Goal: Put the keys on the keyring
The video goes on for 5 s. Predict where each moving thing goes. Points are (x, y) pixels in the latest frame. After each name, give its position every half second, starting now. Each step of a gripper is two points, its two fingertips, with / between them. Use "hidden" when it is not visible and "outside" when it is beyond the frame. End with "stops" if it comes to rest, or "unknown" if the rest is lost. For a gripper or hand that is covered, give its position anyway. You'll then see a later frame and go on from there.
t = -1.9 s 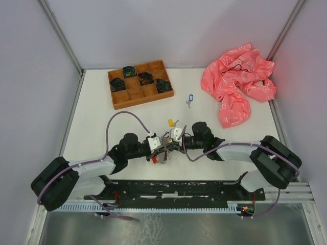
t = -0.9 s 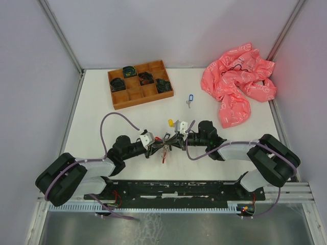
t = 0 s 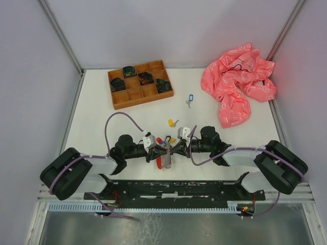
keyring with red handle and tagged keys: (165, 155) (165, 155) (165, 154) (164, 153) (162, 151) (160, 149) (158, 147) stops
key with yellow tag: (173, 123) (173, 123) (173, 123) (173, 123) (173, 123) (173, 123) (173, 123) (173, 126) (174, 130) (179, 136) (184, 143)
robot's left gripper: (166, 150)/(167, 152) (169, 152)/(169, 153) (169, 152)/(169, 152) (167, 150)/(167, 150) (165, 147)/(165, 147) (161, 145)/(161, 145) (159, 142)/(159, 142) stops
robot's right gripper: (170, 151)/(170, 151) (170, 151)/(170, 151) (170, 151)/(170, 151) (174, 145)/(177, 137) (188, 130)/(203, 124) (201, 126)/(216, 126) (186, 124)/(198, 123) (169, 123)/(175, 120) (174, 130)/(177, 128) (184, 144)/(189, 142) (179, 143)/(186, 138)

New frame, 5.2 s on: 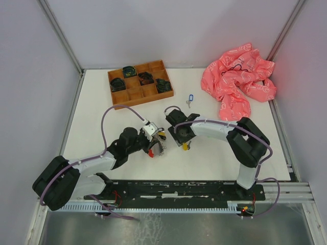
robot's left gripper: (158, 140)/(158, 140) (158, 141)/(158, 141) (158, 141)/(158, 141) (159, 142)/(159, 142) (159, 143)/(159, 143) (159, 143)/(159, 143) (159, 144)/(159, 144) (159, 144)/(159, 144) (160, 145)/(160, 145) stops
robot's right gripper: (181, 143)/(189, 138) (196, 145)/(205, 141) (190, 153)/(199, 149) (187, 150)/(193, 146) (187, 148)/(189, 146) (187, 144)/(187, 144) (185, 142)/(186, 142) stops

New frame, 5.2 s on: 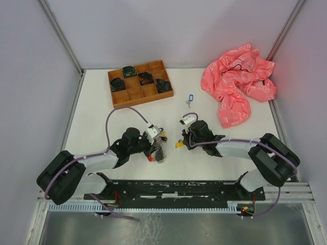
key with yellow tag: (180, 144) (182, 138) (179, 149) hidden hidden (170, 150) stops
robot's left gripper: (161, 147)/(161, 147) (163, 145)/(163, 145) (163, 151)/(163, 151) (164, 153)/(164, 153) stops
robot's right gripper: (183, 142)/(183, 142) (181, 138)/(181, 138) (178, 150)/(178, 150) (173, 152)/(173, 152) (170, 153)/(170, 153) (170, 153)/(170, 153) (169, 153)/(169, 153) (169, 153)/(169, 153) stops

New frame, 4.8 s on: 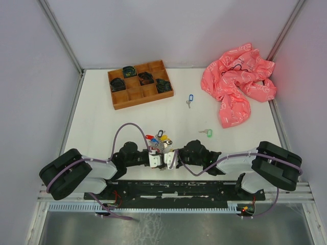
robot's left gripper: (164, 154)/(164, 154) (163, 155)/(163, 155) (163, 154)/(163, 154) (164, 153)/(164, 153) (165, 150)/(165, 150) (164, 149)/(164, 149) (164, 149)/(164, 149) (164, 148)/(164, 148) (164, 148)/(164, 148) (165, 148)/(165, 149) (165, 145)/(166, 147)
robot's right gripper: (168, 154)/(168, 154) (167, 155)/(167, 155) (165, 154)/(165, 154) (166, 153)/(166, 153) (166, 153)/(166, 153) (167, 149)/(167, 149) (167, 150)/(167, 150) (167, 150)/(167, 149) (166, 149)/(167, 147) stops

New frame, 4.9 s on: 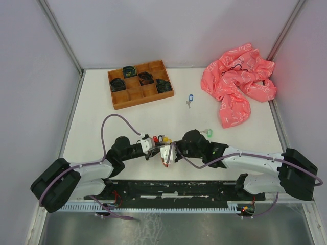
keyring with red handle and tagged keys: (163, 151) (166, 151) (169, 152) (171, 154) (170, 156) (173, 157) (178, 158) (180, 160) stops
key with yellow tag: hidden hidden hidden hidden (173, 151) (173, 151) hidden (189, 152) stops
robot's left gripper: (165, 145)/(166, 147) (168, 145)/(168, 145) (171, 145)/(171, 145) (171, 147)/(171, 147) (170, 149)/(170, 149) (170, 151)/(170, 152) (171, 148)/(172, 150) (173, 148)/(174, 151) (168, 149)/(170, 152) stops
robot's right gripper: (167, 147)/(167, 147) (168, 145)/(168, 145) (172, 144)/(172, 144) (173, 146)/(173, 146) (174, 149)/(174, 149) (177, 147)/(177, 147) (176, 147)/(176, 147) (179, 147)/(179, 145) (188, 148)/(196, 144) (186, 148)/(193, 146) (184, 150)/(189, 148)

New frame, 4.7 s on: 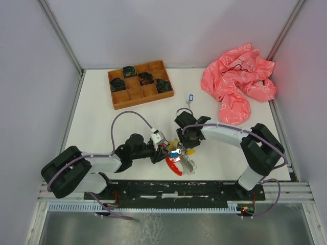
key with yellow tag: (190, 152) (190, 152) (191, 153) (190, 154) (190, 154) (189, 154) (189, 155) (188, 151) (186, 147) stops
robot's left gripper: (169, 152)/(170, 155) (170, 152)/(171, 155) (174, 154)/(175, 157) (176, 154)/(177, 157) (176, 154)/(177, 157) (175, 154)/(176, 157) (177, 153)/(178, 156) (175, 155)/(177, 157) (172, 156)/(173, 157) stops
robot's right gripper: (184, 149)/(190, 147) (184, 149)/(187, 148) (186, 147)/(186, 147) (187, 147)/(190, 146) (183, 149)/(187, 148) (185, 149)/(185, 149) (187, 146)/(188, 146) (189, 158)/(194, 155) (195, 147)/(199, 146) (186, 148)/(193, 147) (182, 150)/(190, 150)

